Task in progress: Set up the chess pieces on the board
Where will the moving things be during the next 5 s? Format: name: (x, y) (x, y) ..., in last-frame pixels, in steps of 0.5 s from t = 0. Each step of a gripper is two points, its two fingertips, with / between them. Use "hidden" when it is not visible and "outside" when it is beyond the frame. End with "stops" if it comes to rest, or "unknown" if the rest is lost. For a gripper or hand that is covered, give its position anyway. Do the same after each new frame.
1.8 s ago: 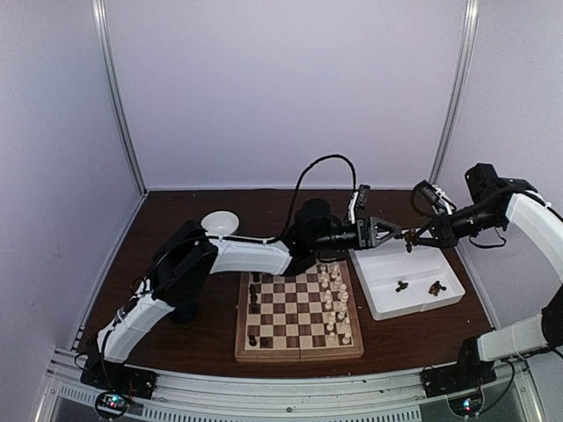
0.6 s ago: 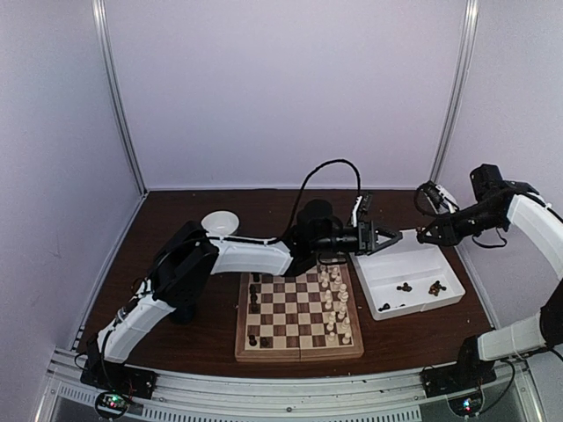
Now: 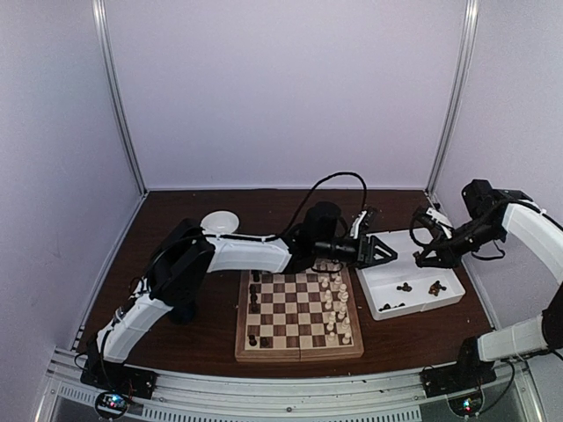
dark chess knight: (418, 257) hidden hidden hidden (394, 230) (394, 223) (393, 211) (392, 210) (390, 209) (384, 215) (346, 252)
robot's left gripper: (390, 260)/(396, 258) (402, 260)/(407, 258) (401, 262)/(406, 261) (402, 261)/(404, 260) (390, 245)/(391, 244) (386, 208)/(387, 207) (386, 208)/(387, 207) (386, 209)/(387, 208) (386, 207)/(387, 206) (362, 223)/(371, 220) (252, 183)/(278, 182)
robot's right gripper: (417, 263)/(419, 261) (406, 268)/(407, 264) (405, 264)/(406, 261) (404, 267)/(405, 263) (420, 228)/(425, 222) (411, 218)/(410, 220) (403, 212)/(400, 218) (397, 212)/(394, 217) (394, 209)/(393, 212) (391, 216)/(392, 216) (352, 254)/(352, 249)

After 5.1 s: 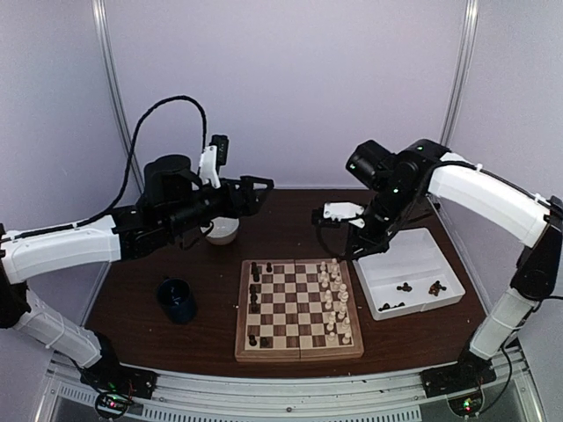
dark chess knight: (340, 258) hidden hidden hidden (298, 315) (298, 315) (299, 315) (300, 315) (268, 312) (254, 318) (253, 327)
robot's left gripper: (245, 184)/(272, 184) (193, 209)/(223, 210) (189, 214)/(219, 215) (194, 220)/(223, 221) (240, 235)/(258, 246) (287, 296)/(299, 317) (299, 307)/(305, 317) (301, 313)/(301, 314) (268, 307)/(268, 308) (250, 316)/(251, 317) (254, 323)/(254, 324)
robot's right gripper: (348, 258)/(348, 253) (305, 301)/(303, 295) (302, 314)/(299, 308) (303, 319)/(297, 306) (354, 273)/(353, 257) (388, 260)/(393, 250) (385, 256)/(390, 247) stops

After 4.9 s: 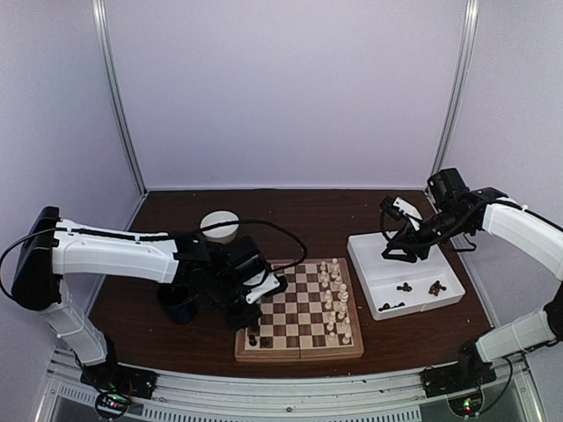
dark chess pawn: (406, 287) (406, 287) (406, 287) (406, 287) (406, 286) (407, 285) (410, 278) (402, 252) (398, 255) stops
robot's left gripper: (254, 322)/(255, 323) (253, 325)/(254, 326) (251, 320)/(256, 329) (257, 273)/(267, 287) (274, 255)/(287, 269) (277, 259)/(290, 272) (322, 263)/(336, 273) (370, 250)/(381, 252) (386, 249)/(392, 245) (394, 249)/(399, 244) (394, 253)/(398, 250)
robot's right gripper: (384, 255)/(389, 247) (384, 256)/(388, 247) (384, 255)/(389, 247) (405, 268)/(409, 261) (410, 294)/(414, 286) (408, 290)/(410, 287) (411, 274)/(412, 271) (404, 259)/(405, 256) (400, 263)/(400, 260) stops

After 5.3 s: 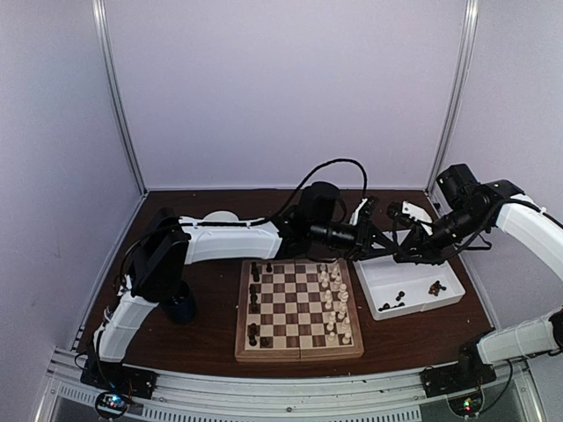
robot's left gripper: (395, 252)/(396, 251) (367, 257)/(368, 257) (293, 259)/(295, 260) (275, 274)/(278, 276) (272, 277)/(274, 279) (269, 274)/(272, 275) (269, 273)/(273, 276) (268, 273)/(274, 277) (266, 274)/(270, 277) (267, 270)/(275, 276) (272, 238)/(283, 244)
robot's right gripper: (396, 259)/(396, 256) (403, 265)/(405, 254) (398, 268)/(402, 257) (398, 270)/(401, 259) (398, 270)/(401, 259) (398, 270)/(401, 260) (398, 271)/(401, 260) (398, 271)/(401, 260) (398, 271)/(401, 260) (398, 271)/(401, 261) (405, 287)/(409, 279)

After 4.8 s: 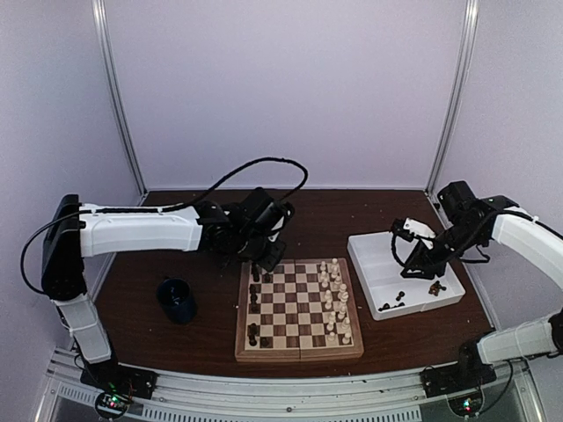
dark chess pawn: (400, 296) (400, 296) (400, 296) (400, 296) (400, 295) (398, 278) (394, 261) (389, 256) (388, 256) (382, 257) (376, 258)
robot's left gripper: (270, 248)/(280, 255) (274, 241)/(285, 248) (277, 243)/(288, 250) (277, 246)/(288, 253) (279, 251)/(290, 258) (283, 251)/(294, 258) (332, 253)/(342, 262) (375, 255)/(382, 264) (385, 252)/(390, 259) (386, 255)/(388, 258) (335, 254)/(337, 256)
robot's right gripper: (403, 275)/(407, 265) (412, 293)/(413, 285) (410, 295)/(409, 286) (404, 300)/(402, 291) (403, 297)/(402, 293) (404, 288)/(404, 284) (395, 262)/(395, 260) (391, 261)/(391, 261) (390, 261)/(390, 260) (391, 260)/(391, 259) (398, 264)/(399, 259)

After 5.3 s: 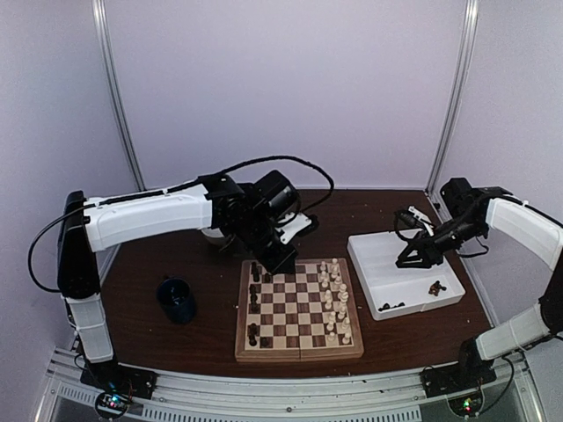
robot's left gripper: (290, 270)/(292, 272) (268, 287)/(270, 288) (267, 289)/(269, 291) (265, 288)/(267, 289) (265, 288)/(267, 290) (266, 287)/(269, 289) (264, 286)/(270, 291) (258, 263)/(268, 270) (273, 240)/(285, 249) (287, 238)/(299, 248) (302, 233)/(314, 242)
robot's right gripper: (398, 265)/(400, 259) (398, 264)/(400, 259) (398, 264)/(400, 259) (398, 265)/(400, 259) (398, 265)/(400, 260) (398, 265)/(400, 260) (398, 266)/(400, 260) (406, 272)/(408, 266) (443, 279)/(445, 274) (446, 288)/(448, 283) (443, 290)/(444, 288)

